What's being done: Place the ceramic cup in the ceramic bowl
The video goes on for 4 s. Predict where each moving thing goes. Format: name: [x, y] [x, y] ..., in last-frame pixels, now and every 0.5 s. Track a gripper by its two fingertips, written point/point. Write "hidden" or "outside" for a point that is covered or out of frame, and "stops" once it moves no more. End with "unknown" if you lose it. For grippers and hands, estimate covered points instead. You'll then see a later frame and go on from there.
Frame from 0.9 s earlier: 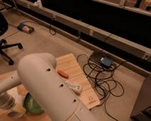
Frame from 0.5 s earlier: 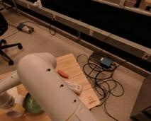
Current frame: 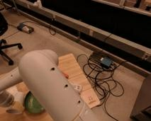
white ceramic cup: [16, 104] [11, 98] [20, 97] [34, 101] [35, 99] [35, 96] [35, 93] [33, 98] [32, 104]
robot's right gripper: [15, 110]/[14, 110] [10, 105]/[8, 104] [19, 106]/[18, 105] [30, 108]/[29, 107] [31, 104]/[30, 104] [32, 104]/[26, 98] [35, 105]/[24, 94] [36, 105]/[25, 94] [37, 105]/[26, 94]

